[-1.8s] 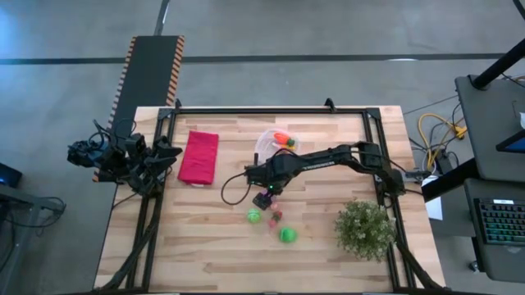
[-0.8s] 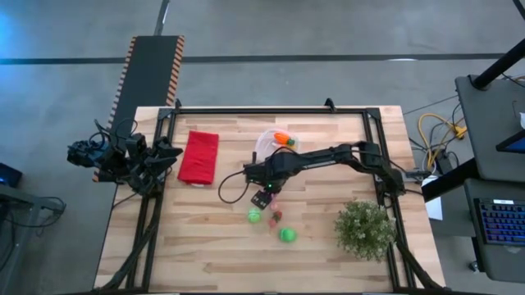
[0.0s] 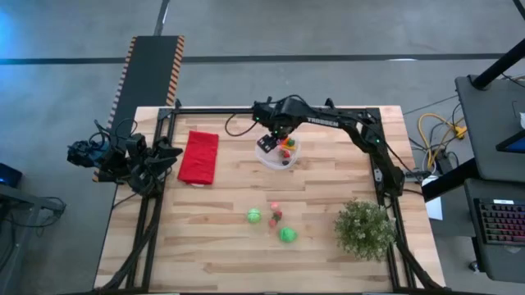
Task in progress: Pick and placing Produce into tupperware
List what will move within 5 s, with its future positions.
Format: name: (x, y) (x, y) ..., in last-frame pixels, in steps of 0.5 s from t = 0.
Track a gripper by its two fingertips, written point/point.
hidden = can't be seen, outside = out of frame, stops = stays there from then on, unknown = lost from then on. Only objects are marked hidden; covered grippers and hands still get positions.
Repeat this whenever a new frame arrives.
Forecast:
small pink toy fruit: (274, 206) (274, 206) (274, 206) (274, 206) (274, 206) (274, 206) (274, 206) hidden (275, 149) stops
right gripper: (267, 134)/(270, 145) (269, 134)/(268, 147) (272, 141)/(272, 155) (270, 171)/(274, 185) (269, 190)/(272, 204) (269, 199)/(272, 211) (272, 203)/(274, 211) (266, 187)/(268, 194) (270, 160)/(270, 167) (276, 145)/(275, 154) (278, 160)/(278, 170)

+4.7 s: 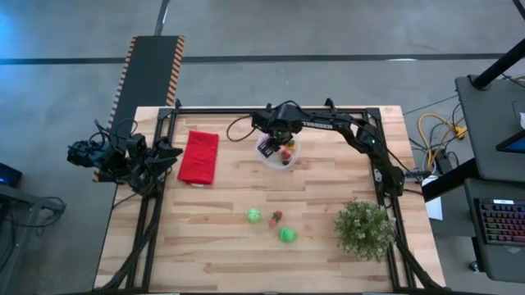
left gripper: (183, 150)/(177, 159) (184, 153)/(178, 162) (185, 156)/(179, 166) (185, 159)/(180, 169) (190, 161)/(185, 169) (195, 162)/(190, 170) stops
right gripper: (277, 145)/(276, 155) (278, 169)/(279, 180) (278, 194)/(283, 206) (279, 218)/(286, 231) (291, 225)/(283, 242) (293, 225)/(285, 242) (283, 226)/(289, 243) (282, 227)/(290, 243) (283, 229)/(290, 242) (283, 229)/(290, 241) (285, 193)/(288, 206)

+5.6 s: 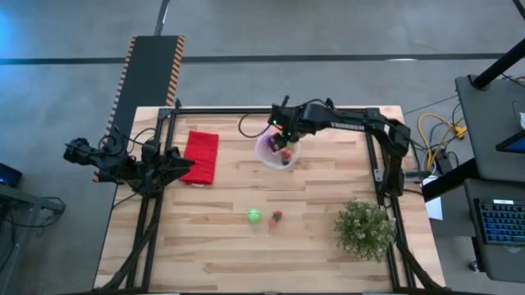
green toy lettuce: (287, 143) (281, 150) hidden (276, 154) stops
red toy strawberry: (277, 216) (277, 216) (277, 216) hidden hidden hidden hidden hidden hidden (283, 155) (282, 157)
right gripper: (289, 137)/(285, 150) (283, 143)/(279, 157) (280, 158)/(281, 174) (278, 196)/(282, 210) (276, 207)/(283, 219) (275, 211)/(283, 220) (275, 209)/(281, 216) (278, 188)/(282, 195) (281, 167)/(284, 175) (283, 150)/(284, 159) (282, 151)/(281, 161)

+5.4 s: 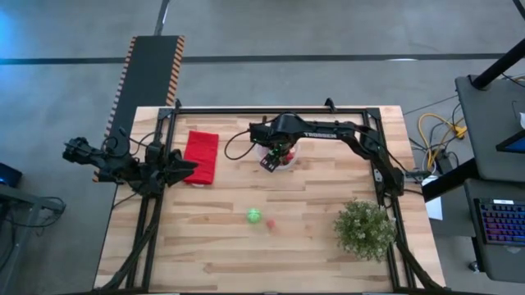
right gripper: (281, 152)/(279, 163) (277, 179)/(278, 189) (273, 205)/(278, 216) (269, 218)/(275, 228) (267, 219)/(273, 229) (267, 218)/(272, 228) (267, 219)/(272, 228) (265, 218)/(270, 227) (264, 217)/(269, 227) (266, 219)/(271, 229) (266, 201)/(269, 208)

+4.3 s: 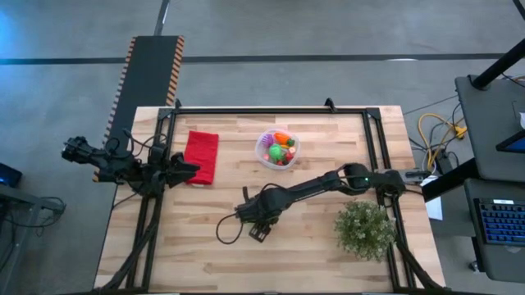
light green toy cabbage: hidden hidden (253, 216) (253, 216) (253, 216) (253, 216) (254, 215) (254, 215) (254, 215) hidden (283, 152)
left gripper: (201, 167)/(196, 174) (201, 168)/(196, 174) (200, 169)/(195, 176) (201, 170)/(195, 178) (202, 171)/(197, 179) (203, 172)/(198, 179) (199, 172)/(193, 179) (195, 171)/(189, 178) (192, 170)/(185, 177) stops
right gripper: (266, 219)/(271, 229) (267, 220)/(271, 228) (264, 171)/(267, 179) (269, 148)/(267, 157) (271, 147)/(268, 159) (258, 181)/(265, 194) (256, 191)/(263, 203) (254, 200)/(261, 212) (252, 210)/(258, 220) (264, 180)/(270, 191) (280, 146)/(285, 157)

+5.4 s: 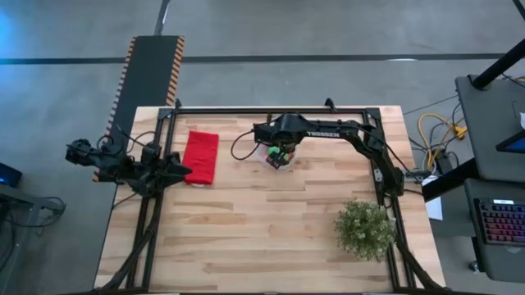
left gripper: (193, 170)/(185, 177) (188, 167)/(179, 174) (183, 163)/(176, 172) (179, 158)/(173, 169) (186, 163)/(181, 175) (203, 177)/(200, 187) stops
right gripper: (280, 147)/(284, 161) (309, 126)/(299, 140) (323, 130)/(316, 146) (332, 141)/(333, 158) (336, 147)/(342, 166) (334, 153)/(340, 171) (329, 162)/(332, 177) (327, 165)/(330, 180) stops

